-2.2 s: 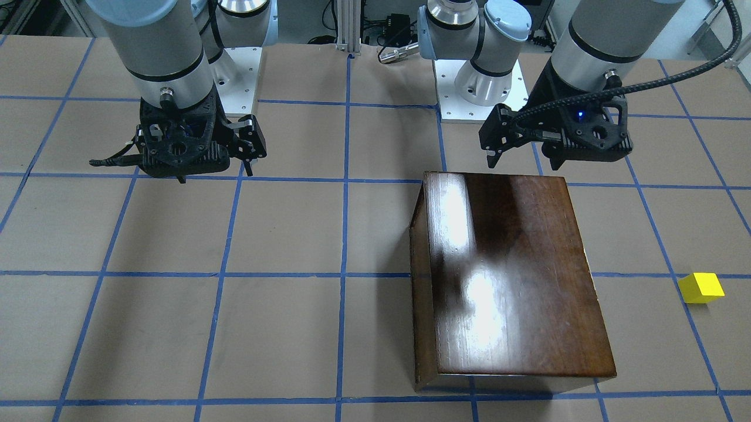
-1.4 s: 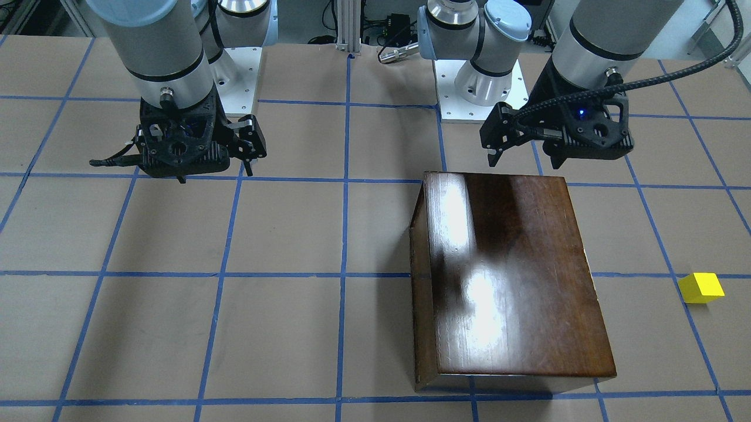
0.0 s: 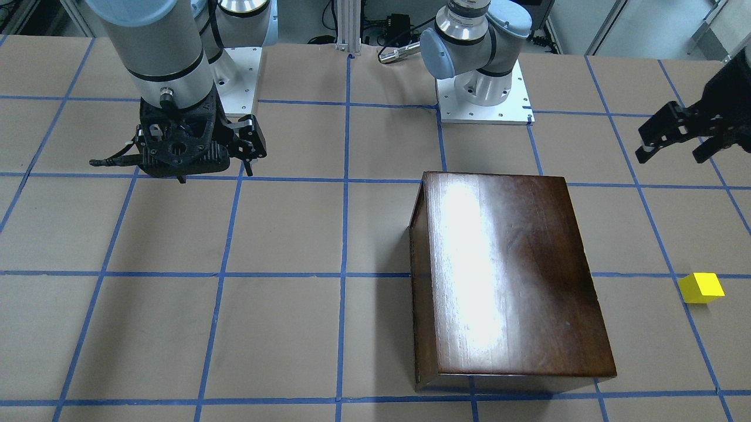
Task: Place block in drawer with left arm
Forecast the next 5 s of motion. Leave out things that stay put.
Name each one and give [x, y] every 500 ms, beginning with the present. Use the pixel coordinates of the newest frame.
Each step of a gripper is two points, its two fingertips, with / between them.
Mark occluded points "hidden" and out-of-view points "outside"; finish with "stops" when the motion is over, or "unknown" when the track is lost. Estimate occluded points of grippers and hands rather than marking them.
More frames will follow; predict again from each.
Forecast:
wooden drawer with metal handle: hidden hidden hidden hidden hidden hidden hidden hidden hidden [550, 282] [573, 282]
robot's left gripper: [691, 160]/[638, 160] [735, 168]/[685, 164] [710, 211]/[669, 205] [679, 256]/[645, 249] [638, 281]/[607, 270] [619, 290]/[590, 278] [610, 298]/[582, 287] [606, 302]/[578, 290] [619, 300]/[590, 289] [639, 293]/[610, 283] [661, 281]/[631, 273]

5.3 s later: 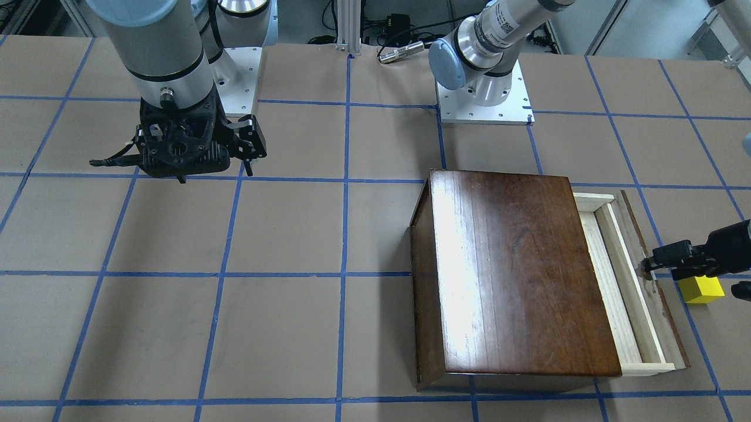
robot's left gripper: [670, 276]/[639, 268] [677, 273]/[646, 266] [692, 262]/[659, 253] [709, 231]/[671, 222] [721, 182]/[677, 172] [697, 150]/[647, 139] [627, 149]/[573, 146] [560, 167]/[503, 167] [552, 176]/[494, 176] [569, 173]/[511, 173] [642, 162]/[584, 159]

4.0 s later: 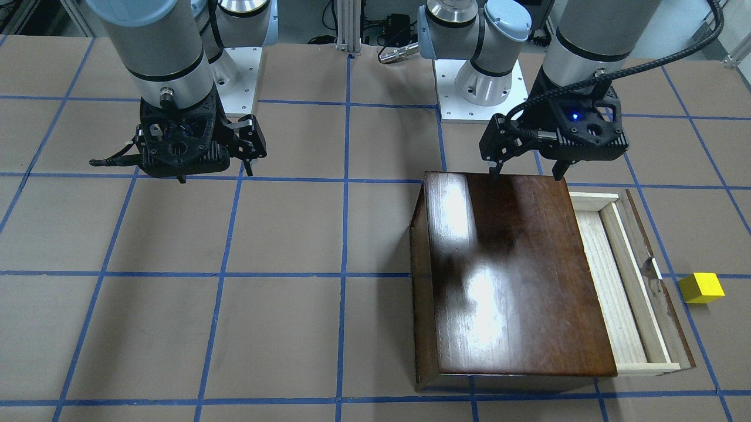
robot's left gripper: [552, 176]/[494, 176] [571, 173]/[513, 173] [646, 162]/[588, 159] [722, 159]/[669, 147] [745, 202]/[697, 174] outside/[717, 208] [740, 286]/[715, 244] [726, 295]/[705, 255] [714, 300]/[695, 261] [706, 303]/[689, 264] [708, 304]/[691, 266]

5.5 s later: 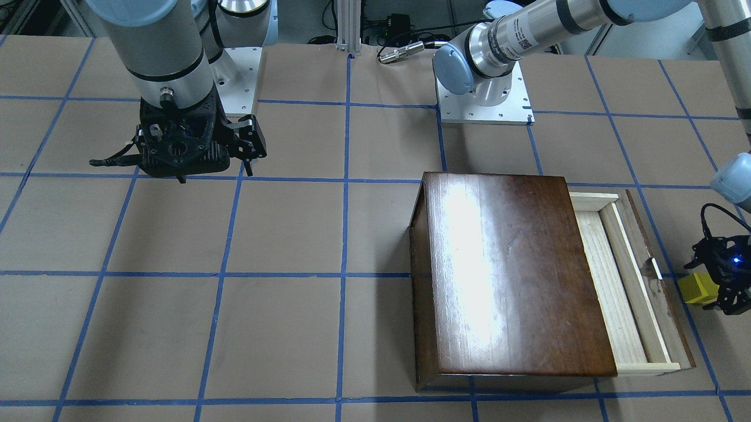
yellow block: [701, 287] [701, 287] [700, 287] [699, 287] [697, 286] [704, 282] [719, 261] [716, 239] [667, 254] [623, 267] [616, 271]
robot's left gripper: [705, 308]/[687, 270] [703, 309]/[686, 271] [703, 309]/[685, 271] [696, 302]/[686, 281] [697, 302]/[687, 281] [699, 302]/[689, 280] [722, 283]/[710, 260] [736, 246]/[721, 222] [679, 261]/[663, 234] [622, 287]/[611, 261] [626, 294]/[606, 249]

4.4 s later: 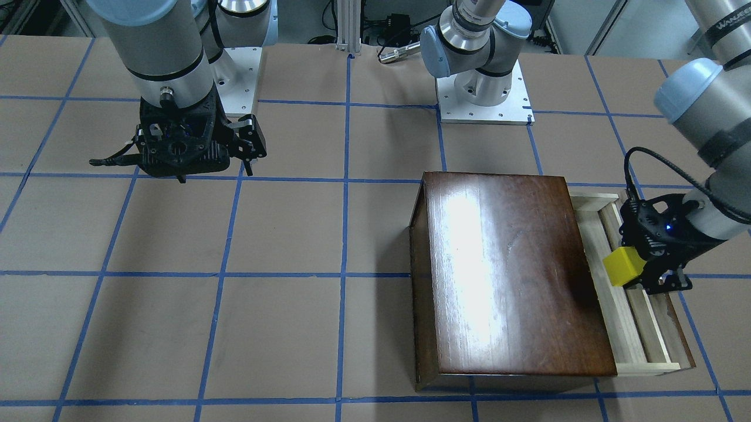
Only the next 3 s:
yellow block: [624, 266] [617, 270] [610, 275] stops
robot's left gripper: [628, 285]/[616, 258] [623, 297]/[604, 253] [644, 247]/[615, 200] [643, 182]/[597, 143] [595, 174]/[539, 156] [539, 181]/[481, 180] [532, 181]/[474, 181]

